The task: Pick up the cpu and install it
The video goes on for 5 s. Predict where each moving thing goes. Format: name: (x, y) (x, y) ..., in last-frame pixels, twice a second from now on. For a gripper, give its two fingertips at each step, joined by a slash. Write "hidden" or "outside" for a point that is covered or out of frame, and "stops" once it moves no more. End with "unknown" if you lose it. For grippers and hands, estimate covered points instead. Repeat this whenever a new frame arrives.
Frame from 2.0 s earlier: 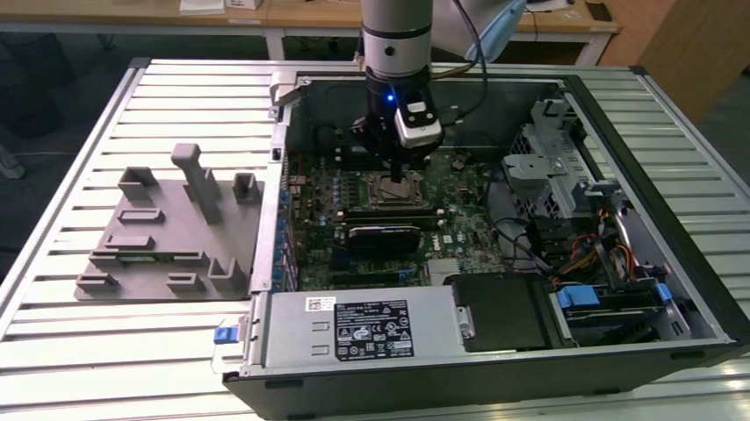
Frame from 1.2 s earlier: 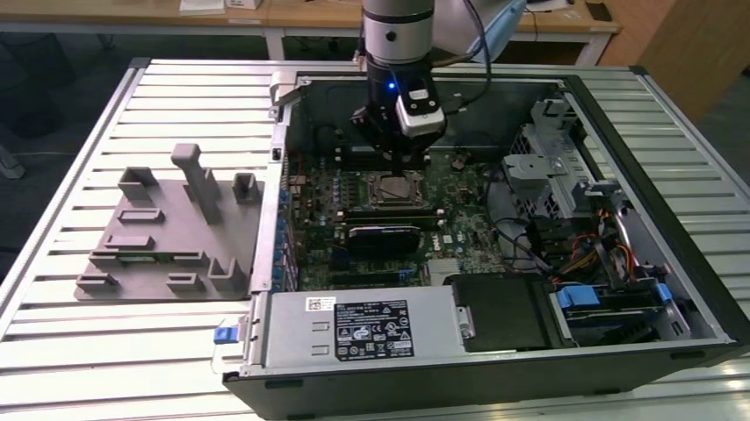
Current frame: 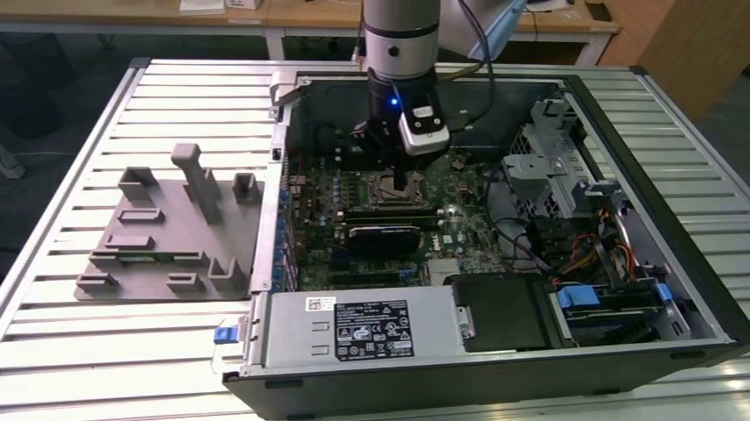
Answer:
gripper: (398, 192)/(398, 192) (398, 197)/(398, 197) (395, 197)/(394, 197) (389, 200)/(389, 200) (384, 202)/(384, 202) (381, 207)/(381, 207) (381, 207)/(380, 207) (380, 206)/(380, 206) (380, 206)/(379, 206) (378, 204)/(377, 204) (374, 208)/(374, 208)

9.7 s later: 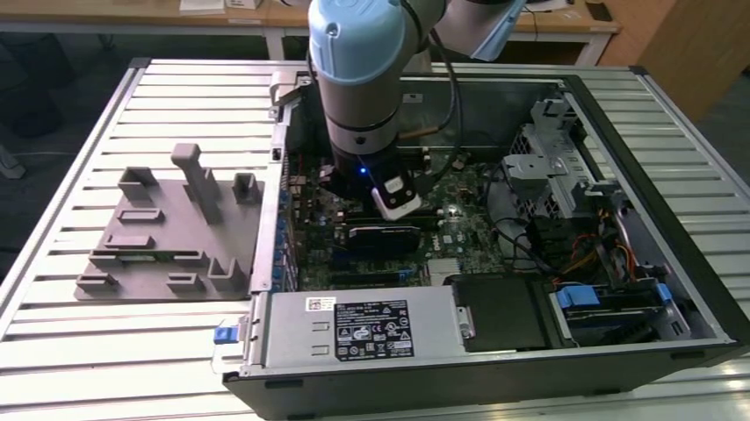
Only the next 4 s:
gripper: (367, 212)/(366, 212) (367, 211)/(367, 211) (367, 205)/(367, 205) (368, 196)/(368, 196) (371, 196)/(371, 196) (379, 197)/(379, 197) (384, 195)/(384, 195) (388, 190)/(388, 190) (394, 189)/(394, 189)

